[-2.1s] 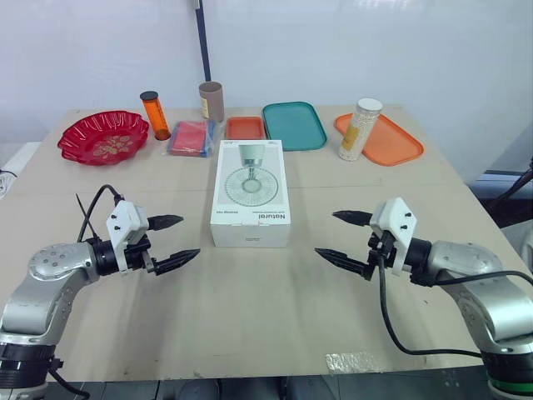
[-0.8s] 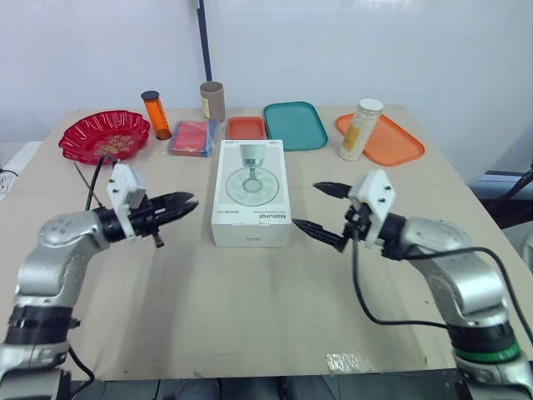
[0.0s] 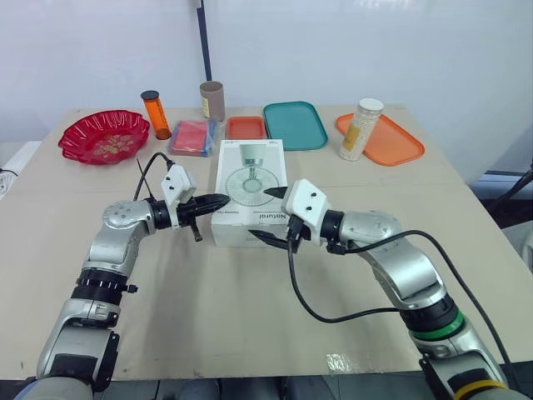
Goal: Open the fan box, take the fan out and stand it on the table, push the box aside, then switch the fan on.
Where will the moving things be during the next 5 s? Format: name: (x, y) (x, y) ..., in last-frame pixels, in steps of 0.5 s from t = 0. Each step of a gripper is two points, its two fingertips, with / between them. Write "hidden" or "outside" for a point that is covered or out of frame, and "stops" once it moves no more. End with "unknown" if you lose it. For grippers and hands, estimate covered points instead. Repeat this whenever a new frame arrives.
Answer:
right gripper: (263, 192)/(248, 231) (264, 191)/(249, 227) (269, 187)/(253, 222) (275, 184)/(257, 217) (280, 186)/(262, 218) (290, 194)/(271, 225) (306, 190)/(284, 219) (315, 193)/(293, 222) (313, 222)/(296, 255) (302, 232)/(297, 242) (287, 241)/(287, 244)

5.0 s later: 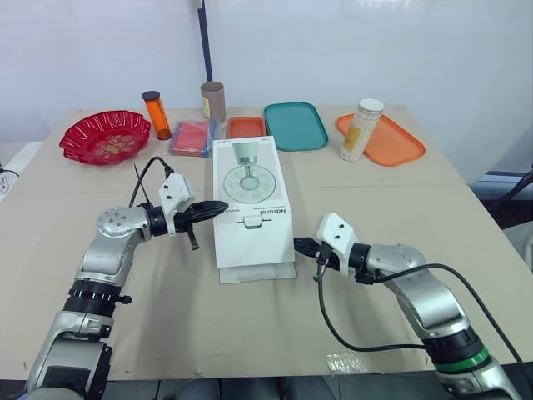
left gripper: (228, 204)/(228, 207) (228, 204)/(228, 207) (228, 204)/(228, 207) (222, 201)/(222, 203) (193, 184)/(193, 187) (217, 179)/(217, 182) (232, 198)/(232, 201) stops
right gripper: (287, 241)/(287, 244) (286, 234)/(280, 253) (287, 206)/(274, 232) (280, 192)/(266, 215) (272, 194)/(258, 217) (273, 199)/(259, 221) (270, 205)/(257, 228) (272, 219)/(262, 239) (285, 233)/(280, 243) (291, 235)/(291, 239) (289, 219)/(289, 223)

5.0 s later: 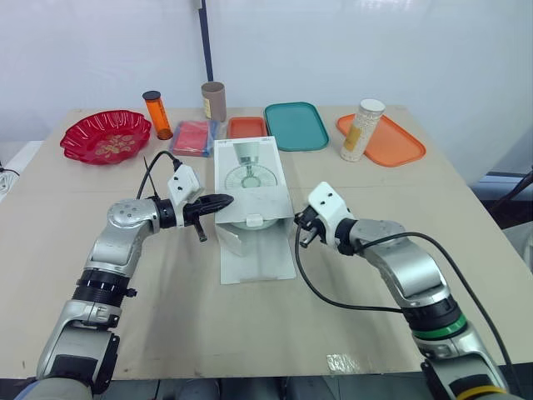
left gripper: (233, 198)/(233, 200) (227, 197)/(227, 199) (226, 196)/(226, 199) (227, 197)/(227, 199) (226, 197)/(226, 199) (224, 211)/(224, 213) (222, 225)/(222, 228) (220, 235)/(220, 238) (215, 229)/(215, 232) (210, 223)/(210, 226) (213, 226)/(214, 229)
right gripper: (289, 219)/(289, 223) (282, 218)/(282, 222) (281, 221)/(281, 224) (285, 225)/(285, 227) (277, 197)/(277, 199) (273, 198)/(273, 200) (269, 199)/(270, 202) stops

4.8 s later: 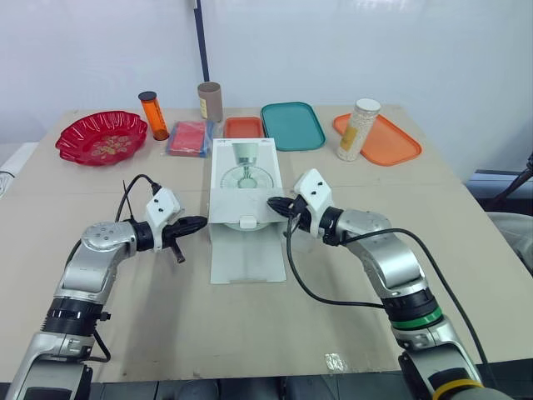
left gripper: (207, 219)/(207, 223) (222, 236)/(223, 239) (237, 252)/(238, 255) (246, 258)/(247, 260) (245, 247)/(247, 250) (246, 237)/(248, 240) (250, 229)/(252, 231) (252, 223)/(255, 226) stops

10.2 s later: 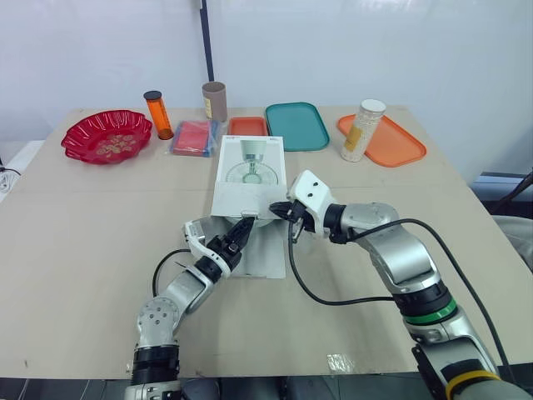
mint green desk fan: (251, 192) (251, 195) (251, 193) (251, 191) (250, 194) (246, 209) (246, 216) (245, 214) (242, 224) (238, 233) (236, 238)
left gripper: (253, 217)/(255, 219) (247, 224)/(248, 227) (249, 220)/(251, 223) (247, 219)/(250, 223) (247, 223)/(248, 226) (238, 241)/(238, 244) (235, 248)/(235, 252) (233, 240)/(232, 247) (229, 245)/(229, 253) (226, 251)/(225, 258) (223, 255)/(222, 262)

